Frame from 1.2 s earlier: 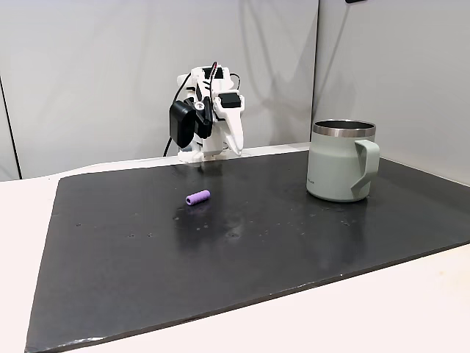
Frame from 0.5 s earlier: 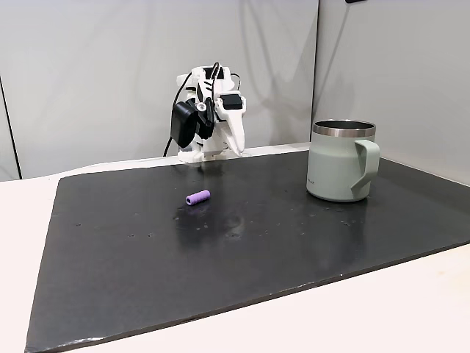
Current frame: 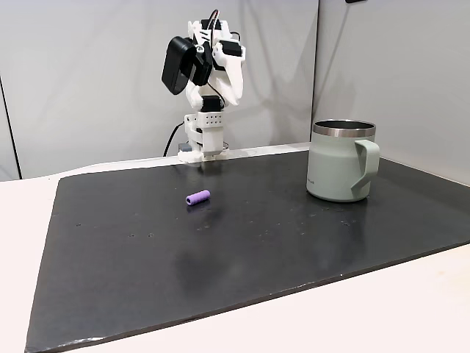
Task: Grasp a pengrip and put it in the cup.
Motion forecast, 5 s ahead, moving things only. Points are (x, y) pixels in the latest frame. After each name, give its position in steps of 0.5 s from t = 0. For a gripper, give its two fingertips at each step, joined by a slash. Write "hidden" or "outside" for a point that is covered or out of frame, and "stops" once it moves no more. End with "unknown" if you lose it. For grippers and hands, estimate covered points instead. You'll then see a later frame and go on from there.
purple pen grip: (198, 197) (198, 197) (198, 197) (198, 197) (198, 197) (198, 197) (198, 197) (198, 197) (198, 198) (200, 198) (206, 182)
white robot gripper: (239, 99)/(236, 105) (223, 109)/(220, 113) (206, 119)/(204, 120) (194, 131)/(192, 131) (197, 152)/(192, 152) (199, 172)/(189, 167) (201, 192)/(185, 181) (201, 205)/(184, 190) (201, 209)/(188, 196) (200, 208)/(192, 198) (203, 188)/(198, 182)

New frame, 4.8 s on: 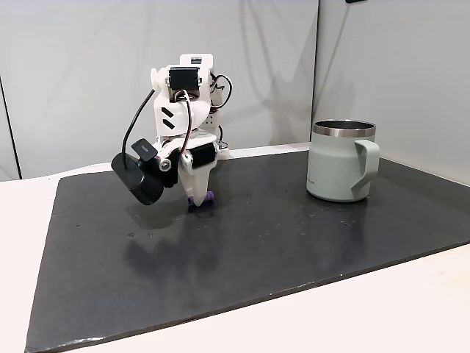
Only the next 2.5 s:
purple pen grip: (201, 198) (214, 157) (241, 100) (310, 102) (337, 109) hidden
white robot gripper: (198, 205)/(193, 199) (211, 162)/(205, 157) (238, 101)/(231, 99) (310, 102)/(300, 104) (339, 110)/(329, 111) (369, 104)/(338, 114)

